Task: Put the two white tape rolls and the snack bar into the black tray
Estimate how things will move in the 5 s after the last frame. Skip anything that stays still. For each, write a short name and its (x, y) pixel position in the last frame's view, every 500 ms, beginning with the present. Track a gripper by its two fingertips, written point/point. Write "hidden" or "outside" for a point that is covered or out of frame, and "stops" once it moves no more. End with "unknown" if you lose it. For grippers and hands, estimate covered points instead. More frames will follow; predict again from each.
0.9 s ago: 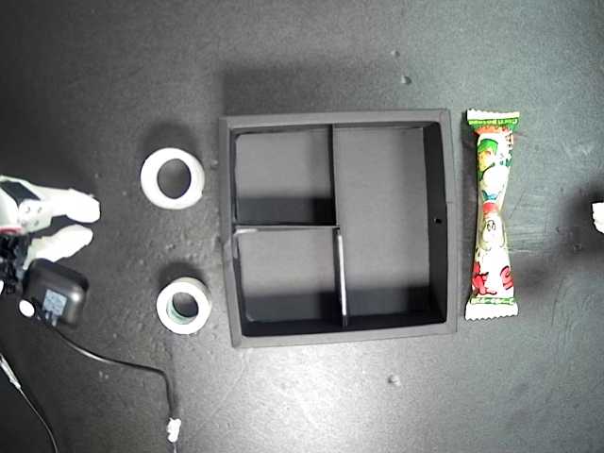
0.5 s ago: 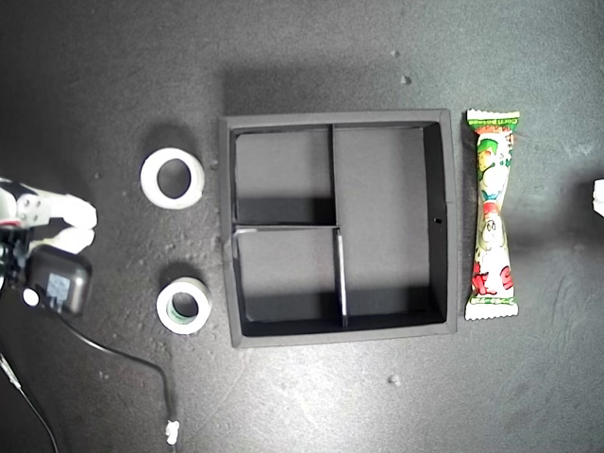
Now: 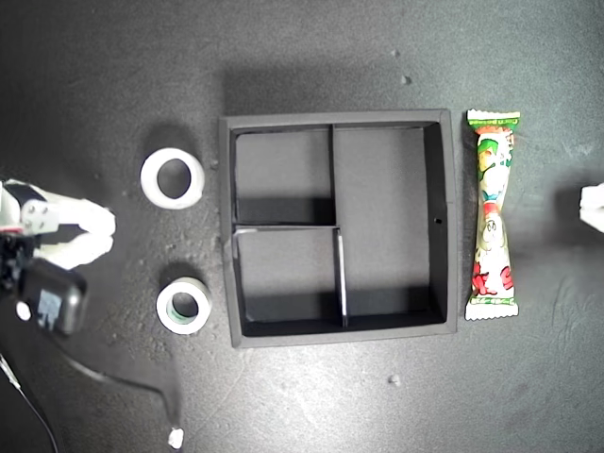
wide white tape roll: (173, 178) (173, 178) (173, 178) (170, 175) (183, 165) (244, 174) (291, 182) (303, 181) stops
green wrapped snack bar: (493, 215) (493, 215) (493, 215) (493, 215) (493, 215) (493, 215) (493, 215) (493, 215) (493, 215) (491, 215) (508, 214)
robot's left gripper: (114, 243)/(114, 242) (154, 265)/(162, 250) (159, 222)/(168, 203) (168, 208)/(177, 192) (177, 192)/(178, 189) (258, 203)/(260, 201) (280, 211)/(290, 193) (225, 224)/(236, 199) (176, 324)/(186, 304) (181, 331)/(192, 313) (174, 344)/(184, 326)
robot's right gripper: (581, 223)/(581, 223) (558, 252)/(558, 252) (556, 246)/(556, 245) (557, 223)/(557, 223) (563, 185)/(563, 185) (572, 182)/(572, 182) (594, 236)/(595, 235) (565, 242)/(560, 228) (524, 241)/(499, 228) (500, 229)/(472, 213) (506, 219)/(503, 217)

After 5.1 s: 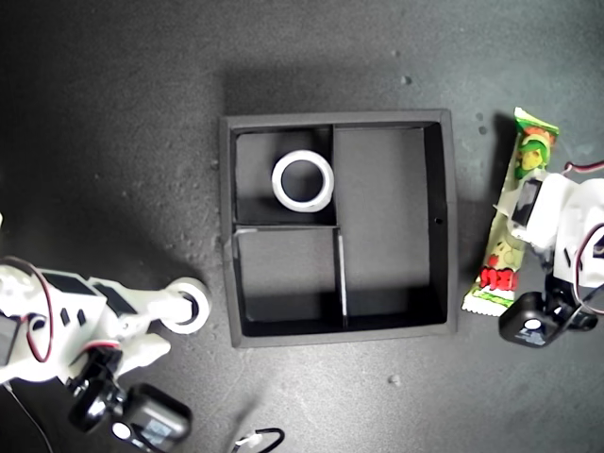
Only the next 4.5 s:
small white tape roll: (184, 306) (182, 304) (173, 275) (210, 293) (263, 300) (294, 299) (310, 293) stops
green wrapped snack bar: (512, 214) (506, 217) (421, 203) (431, 201) (408, 205) (399, 207) stops
robot's left gripper: (175, 343)/(185, 325) (180, 334)/(188, 318) (179, 299)/(180, 296) (214, 319)/(216, 316) (280, 329)/(282, 327) (276, 334)/(288, 318) (171, 276)/(172, 276) (118, 255)/(118, 255) (113, 248)/(113, 248) (87, 236)/(87, 235)
robot's right gripper: (520, 221)/(518, 220) (505, 222)/(504, 218) (409, 191)/(408, 188) (420, 202)/(417, 201) (426, 201)/(398, 190) (439, 201)/(413, 185) (505, 171)/(505, 170) (576, 187)/(576, 187) (590, 211)/(590, 211) (602, 226)/(602, 226)

